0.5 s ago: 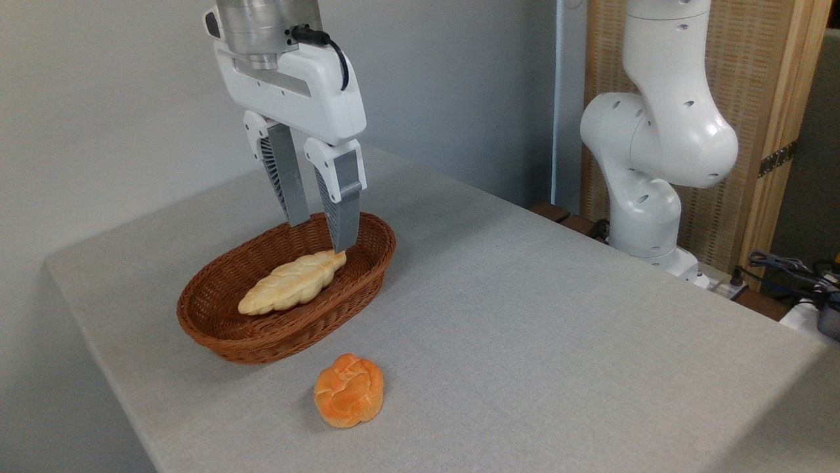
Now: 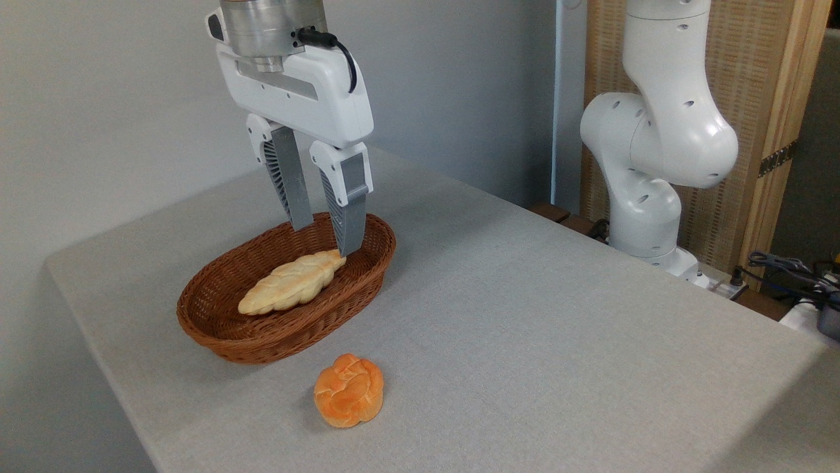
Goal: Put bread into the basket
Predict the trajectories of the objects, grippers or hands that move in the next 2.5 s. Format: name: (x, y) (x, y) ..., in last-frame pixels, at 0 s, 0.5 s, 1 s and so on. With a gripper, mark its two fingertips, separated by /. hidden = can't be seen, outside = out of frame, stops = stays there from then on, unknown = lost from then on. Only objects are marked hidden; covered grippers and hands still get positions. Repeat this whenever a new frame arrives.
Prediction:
round orange bread roll: (349, 390) (349, 390) (345, 390) (340, 365) (336, 323) (332, 282)
robot gripper: (302, 229)/(348, 254) (326, 318)/(372, 349) (331, 362)/(372, 399) (318, 338)/(355, 376) (304, 288)/(339, 323) (289, 239)/(322, 271)

